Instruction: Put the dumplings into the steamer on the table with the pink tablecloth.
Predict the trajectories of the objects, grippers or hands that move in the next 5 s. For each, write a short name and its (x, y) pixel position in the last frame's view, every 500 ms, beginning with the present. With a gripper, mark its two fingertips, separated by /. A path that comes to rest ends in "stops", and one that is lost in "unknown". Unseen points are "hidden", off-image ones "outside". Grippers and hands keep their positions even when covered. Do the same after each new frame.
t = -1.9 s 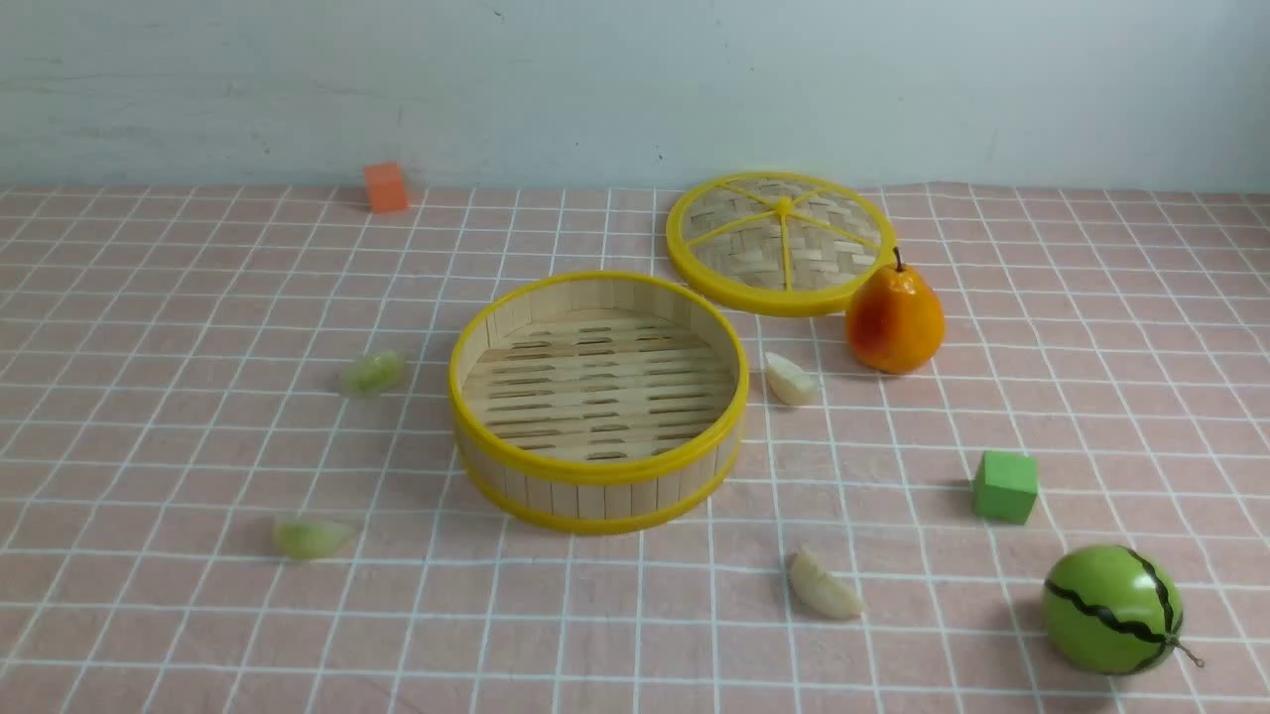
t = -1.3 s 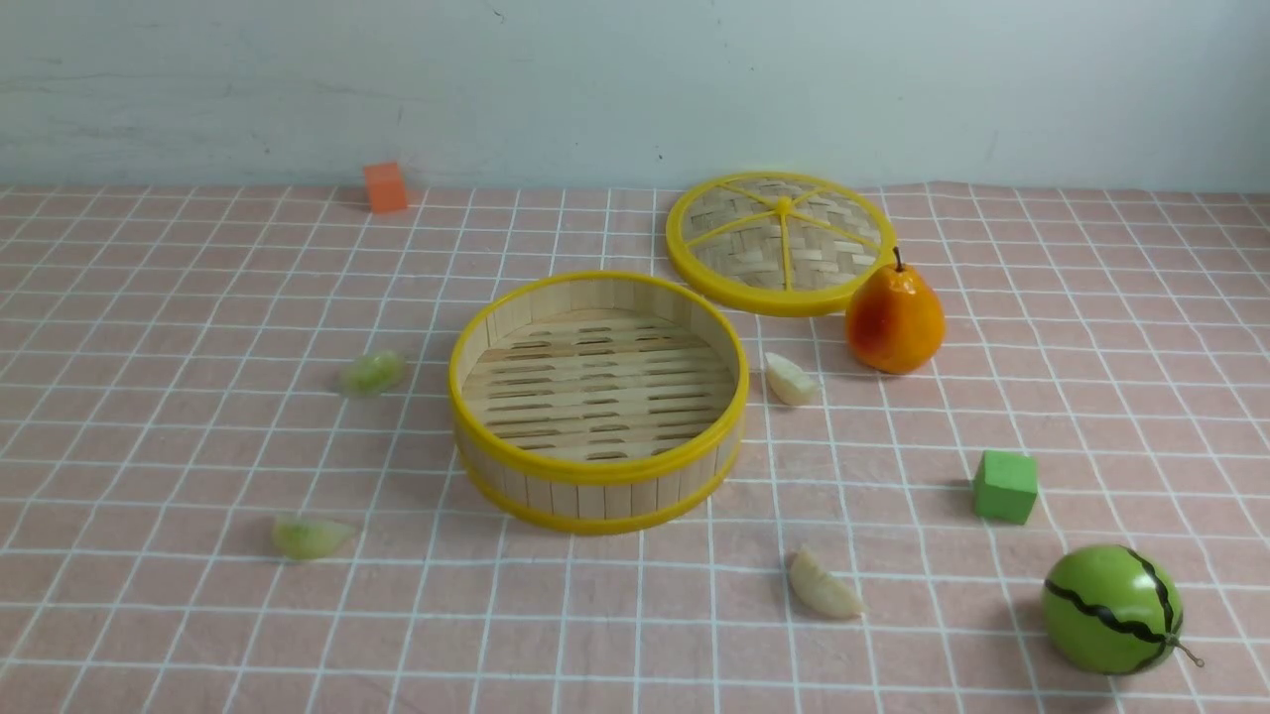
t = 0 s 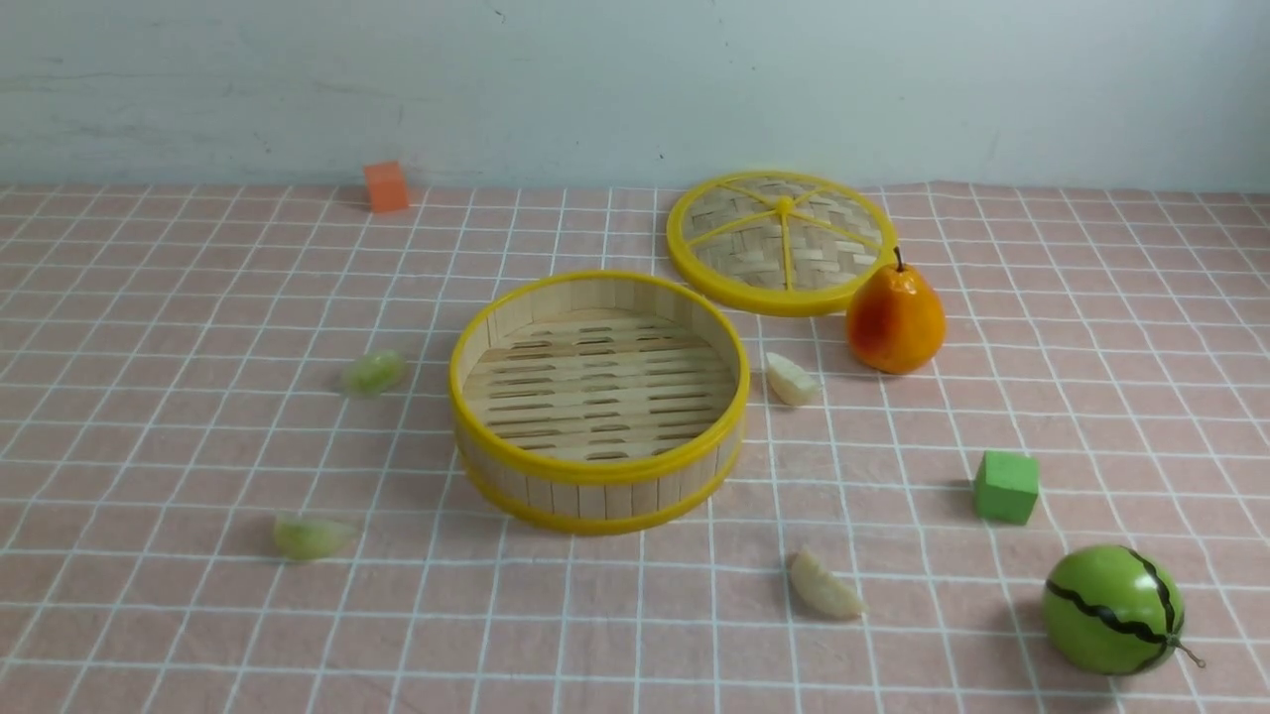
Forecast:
green dumpling: (373, 373) (373, 373) (373, 373) (371, 374) (400, 340) (495, 321) (562, 373) stops
green dumpling: (312, 535) (312, 535) (312, 535) (312, 535) (312, 535) (312, 535) (312, 535) (312, 535) (312, 535) (365, 484) (454, 398)
robot's left gripper: outside (164, 362)/(164, 362) (313, 267)/(338, 267) (353, 350)/(409, 364) (363, 364)/(397, 367) (553, 313)/(581, 309) (542, 319)/(602, 318) (331, 466)/(395, 471) (272, 519)/(336, 502) (289, 551)/(346, 530) (365, 435)/(400, 429)
robot's right gripper: outside outside (1133, 700)/(1136, 699) (1132, 667)/(1135, 666) (1132, 664)/(1136, 663) (1123, 660)/(1129, 658) (1115, 672)/(1121, 670) (1107, 667)/(1115, 665) stops

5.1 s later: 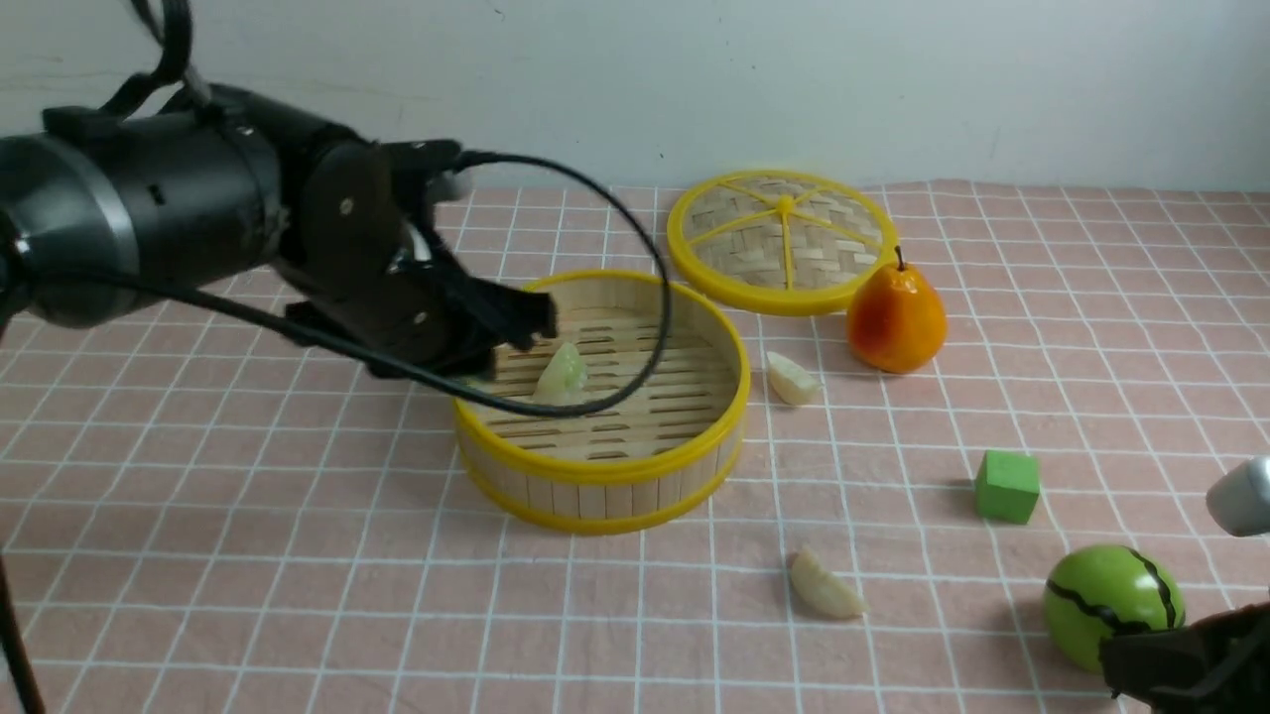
green dumpling: (472, 381) (509, 405) (546, 429) stops
white dumpling: (790, 379) (790, 379) (790, 379) (790, 379) (793, 382) (819, 368) (683, 343) (641, 356) stops
white dumpling: (823, 587) (823, 587) (823, 587) (823, 587) (823, 587) (823, 587) (823, 587) (823, 587) (823, 587) (827, 591) (746, 419)
robot's left gripper: (464, 367)/(499, 365) (548, 433)/(584, 435) (491, 202)/(540, 202) (136, 467)/(136, 467) outside (80, 702)/(80, 702) (74, 684)/(74, 684) (69, 682)/(69, 682) (74, 667)/(75, 667) stops
robot's right gripper: (1105, 664)/(1116, 661) (1105, 662)/(1116, 659) (1056, 601)/(1069, 597) (865, 417)/(903, 395) (763, 388)/(804, 367) (789, 401)/(815, 387) (641, 322)/(667, 311) (617, 357)/(671, 329) (817, 278)/(894, 243) (774, 608)/(826, 573) (737, 438)/(762, 424)

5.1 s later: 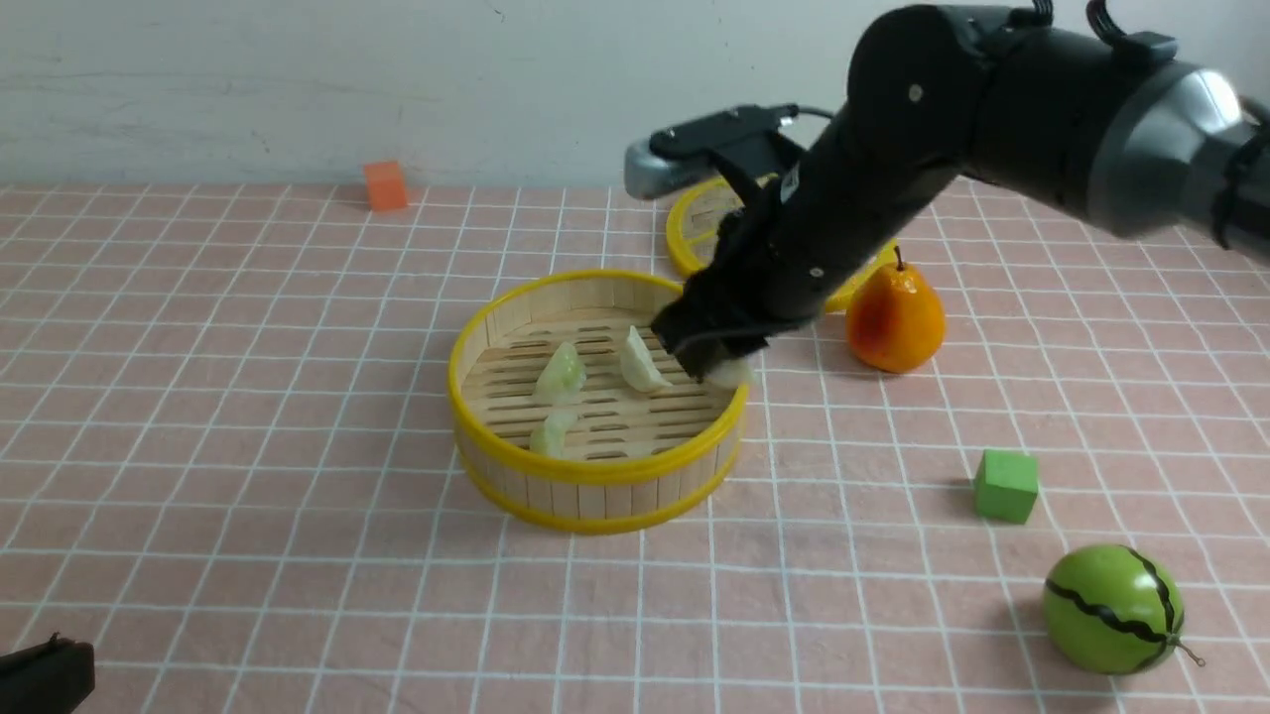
white dumpling: (718, 361) hidden (649, 424) stops
robot's left gripper: (71, 665)/(77, 667) (69, 666)/(77, 668) (66, 668)/(78, 671) (65, 667)/(79, 672) (65, 667)/(79, 672) (63, 668)/(81, 673) (62, 667)/(83, 673) (60, 667)/(85, 674) (58, 667)/(86, 675) outside outside
robot's right gripper: (679, 362)/(705, 349) (612, 436)/(655, 411) (796, 169)/(845, 138) (1131, 351)/(1131, 351) outside (1251, 699)/(1252, 698) outside outside stops

